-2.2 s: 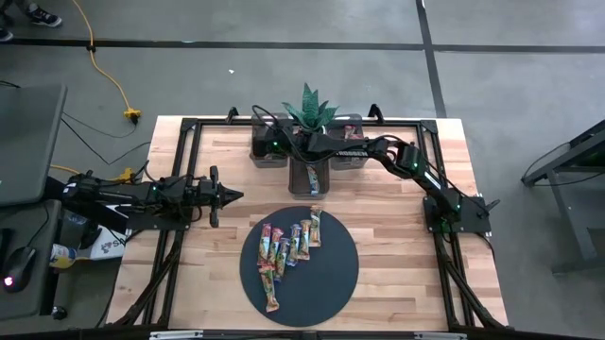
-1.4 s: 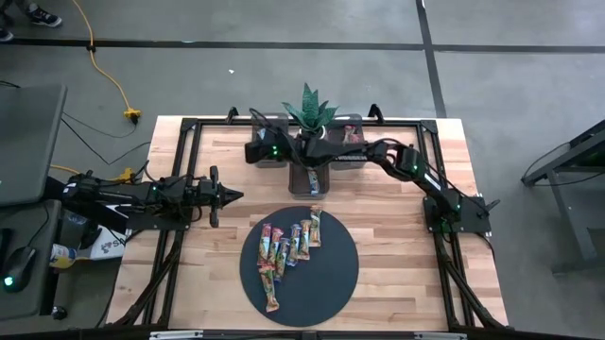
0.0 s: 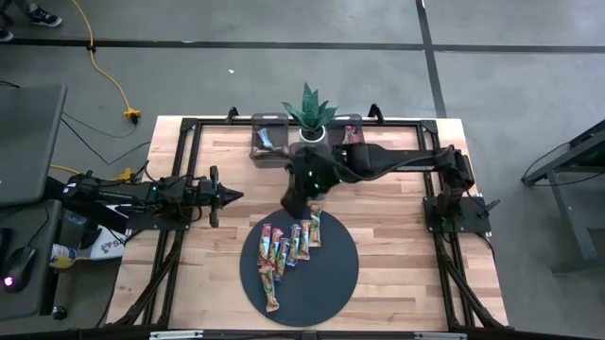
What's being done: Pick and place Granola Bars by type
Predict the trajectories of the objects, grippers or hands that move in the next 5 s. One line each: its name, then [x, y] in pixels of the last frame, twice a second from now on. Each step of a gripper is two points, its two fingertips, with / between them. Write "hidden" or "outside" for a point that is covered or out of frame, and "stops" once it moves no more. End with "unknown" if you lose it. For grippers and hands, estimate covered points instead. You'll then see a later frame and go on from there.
right gripper: [285, 198]/[289, 206] [295, 218]/[298, 227] [301, 234]/[304, 243] [303, 235]/[306, 245] [306, 223]/[309, 233] [306, 214]/[311, 223] stops

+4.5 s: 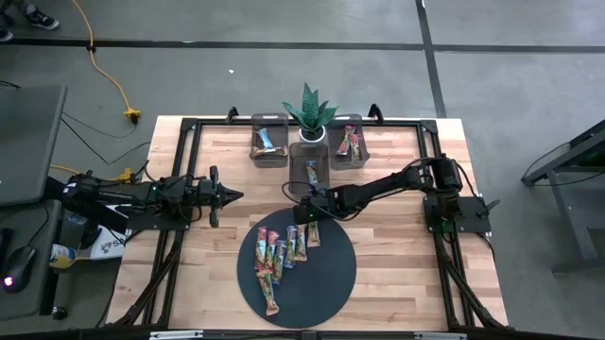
teal and tan granola bar: [312, 228] [311, 229] [310, 230] [303, 230] [295, 223] [284, 211] [277, 189] [265, 158] [252, 129] [254, 120] [259, 127]
right gripper: [309, 217]/[313, 219] [307, 218]/[311, 220] [306, 219]/[309, 221] [296, 217]/[299, 219] [284, 207]/[286, 210] [275, 193]/[277, 196] [272, 171]/[272, 174] [261, 140]/[261, 143] [245, 111]/[245, 114] [250, 106]/[250, 108] [255, 113]/[255, 117]

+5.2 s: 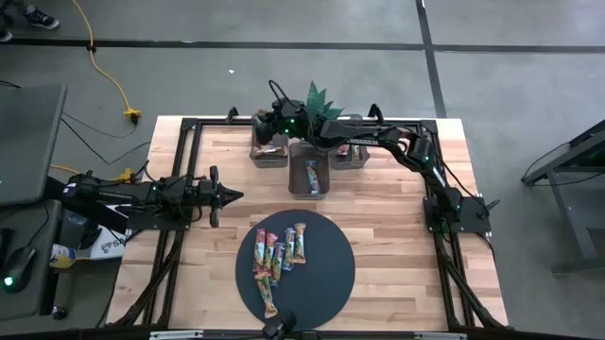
teal and tan granola bar: [261, 128] [262, 130] [264, 131] [268, 134] [272, 137] stops
right gripper: [257, 115]/[257, 119] [258, 114]/[255, 122] [259, 112]/[254, 122] [259, 108]/[253, 117] [259, 104]/[253, 112] [259, 98]/[253, 107] [260, 115]/[254, 126] [259, 169]/[256, 180] [263, 218]/[264, 230] [280, 241]/[283, 253] [282, 244]/[286, 255]

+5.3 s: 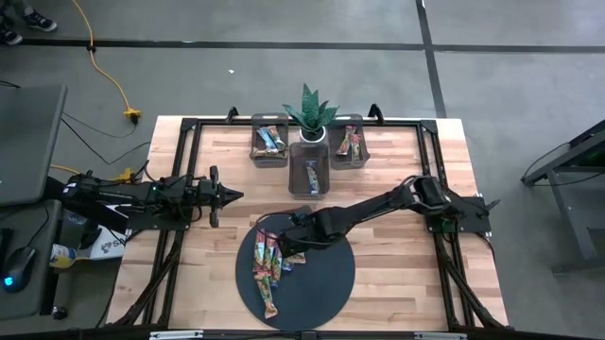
yellow and tan granola bar: [300, 243] [300, 243] [300, 243] [300, 243] [300, 243] [300, 242] [300, 241] [296, 242] [274, 240] [251, 223] [243, 190]
right gripper: [283, 244]/[287, 254] [285, 242]/[290, 253] [287, 241]/[292, 251] [289, 240]/[295, 250] [291, 240]/[298, 248] [293, 241]/[300, 245] [296, 241]/[301, 242] [292, 241]/[297, 242] [271, 240]/[275, 242] [248, 222]/[251, 225] [239, 191]/[241, 194]

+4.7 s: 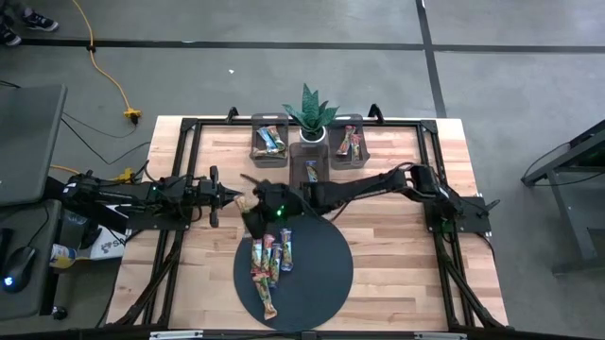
yellow and tan granola bar: [246, 214] [241, 178] [249, 145] [257, 110] [250, 124] [253, 139] [262, 140] [265, 142] stops
right gripper: [242, 213]/[245, 216] [238, 180]/[239, 183] [245, 145]/[245, 147] [252, 110]/[252, 113] [246, 124]/[246, 127] [250, 139]/[251, 142] [258, 141]/[259, 144] [261, 143]/[262, 146] [263, 144]/[264, 148] stops

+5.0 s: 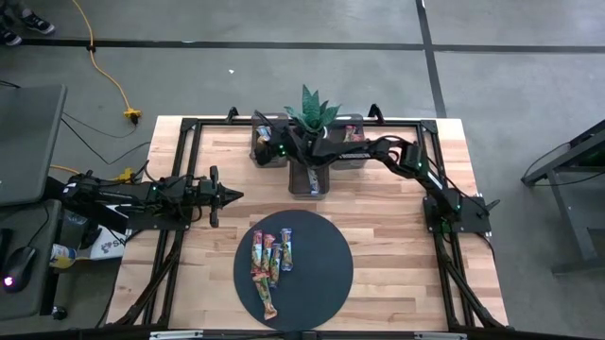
right gripper: [262, 144]/[263, 152] [251, 146]/[252, 153] [235, 164]/[236, 167] [233, 186]/[233, 189] [244, 217]/[244, 220] [261, 260]/[262, 264] [277, 296]/[278, 299] [265, 319]/[267, 325] [245, 321]/[245, 334] [240, 315]/[237, 329] [247, 311]/[247, 324]

